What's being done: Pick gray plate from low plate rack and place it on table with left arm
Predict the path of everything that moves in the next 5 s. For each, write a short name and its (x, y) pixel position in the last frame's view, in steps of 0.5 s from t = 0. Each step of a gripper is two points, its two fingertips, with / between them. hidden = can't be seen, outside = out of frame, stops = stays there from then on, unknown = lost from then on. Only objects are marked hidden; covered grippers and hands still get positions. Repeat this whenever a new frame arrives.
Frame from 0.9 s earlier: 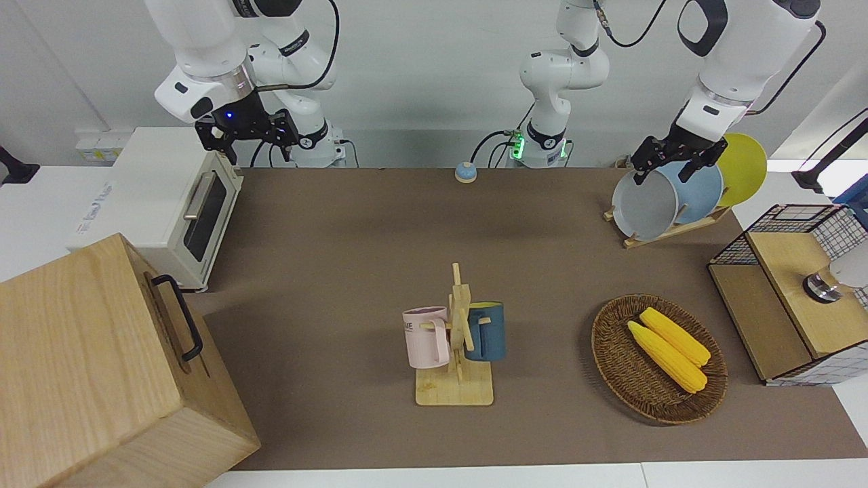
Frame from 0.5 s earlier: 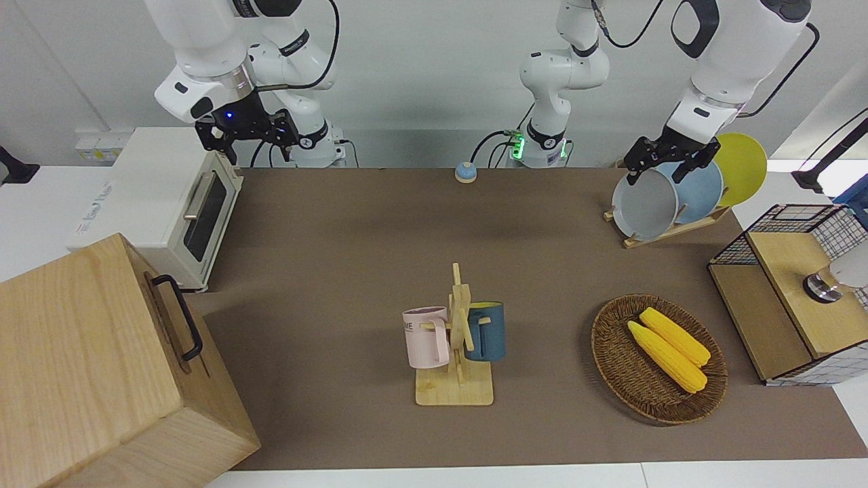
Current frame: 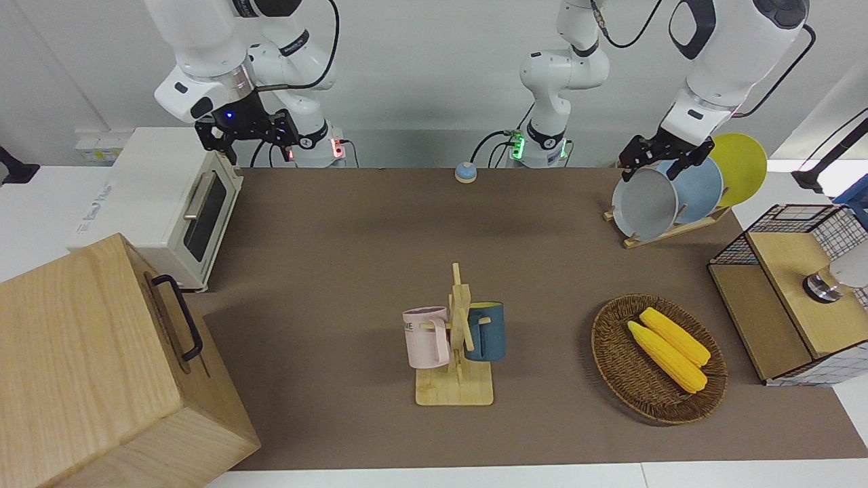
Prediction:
gray plate: (644, 205) (644, 205) (644, 205) (644, 205) (644, 205) (644, 205) (645, 204) (645, 204) (651, 192) (645, 179) (606, 183)
robot's left gripper: (626, 179)/(667, 177) (622, 176)/(662, 174) (610, 166)/(649, 164) (615, 169)/(652, 165) (649, 168)/(684, 160) (655, 179)/(689, 169) (652, 194)/(686, 184) (662, 196)/(671, 193) (667, 188)/(672, 187) (676, 167)/(681, 165) (634, 175)/(640, 174)

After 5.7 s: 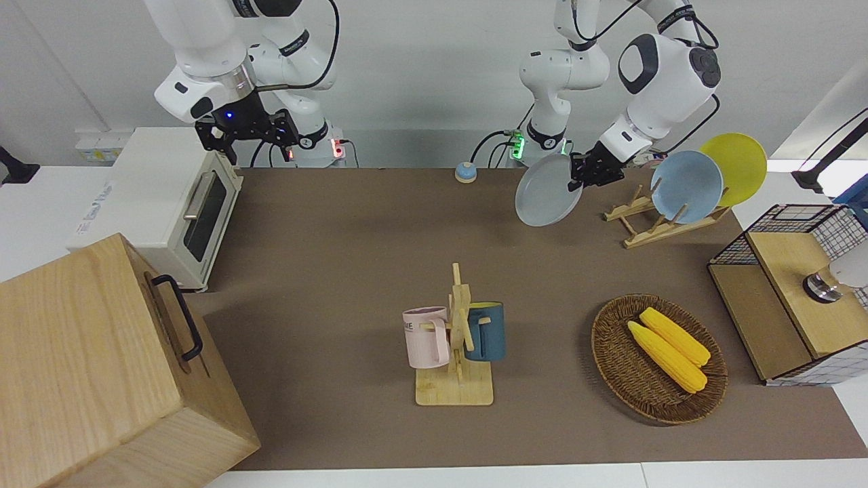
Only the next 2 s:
gray plate: (549, 190) (550, 207) (547, 214) (545, 222) (544, 225)
robot's left gripper: (571, 188)/(576, 189) (572, 206)/(576, 207) (566, 214)/(570, 215) (562, 210)/(585, 217) (577, 210)/(605, 218)

